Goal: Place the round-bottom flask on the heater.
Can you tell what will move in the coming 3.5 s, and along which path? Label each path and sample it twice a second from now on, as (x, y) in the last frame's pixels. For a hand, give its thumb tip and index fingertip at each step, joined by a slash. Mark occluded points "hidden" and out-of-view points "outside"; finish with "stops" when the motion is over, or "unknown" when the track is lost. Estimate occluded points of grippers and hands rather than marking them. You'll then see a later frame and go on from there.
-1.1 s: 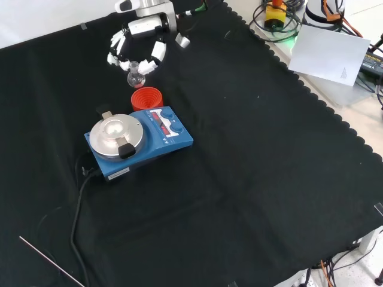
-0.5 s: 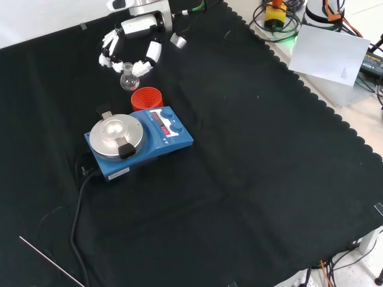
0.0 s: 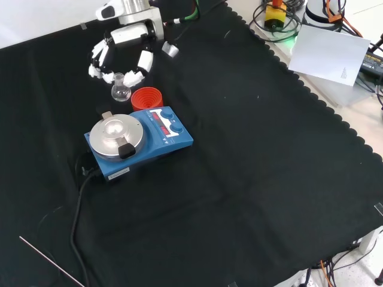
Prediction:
clear round-bottom flask: (120, 89) (114, 105) (111, 116) (111, 121) stops
white robot hand: (124, 82)/(114, 78) (118, 97)/(107, 94) (116, 109)/(104, 106) (114, 114)/(104, 111) (116, 115)/(105, 112) (117, 114)/(103, 112) (121, 107)/(96, 104) (123, 101)/(98, 96)

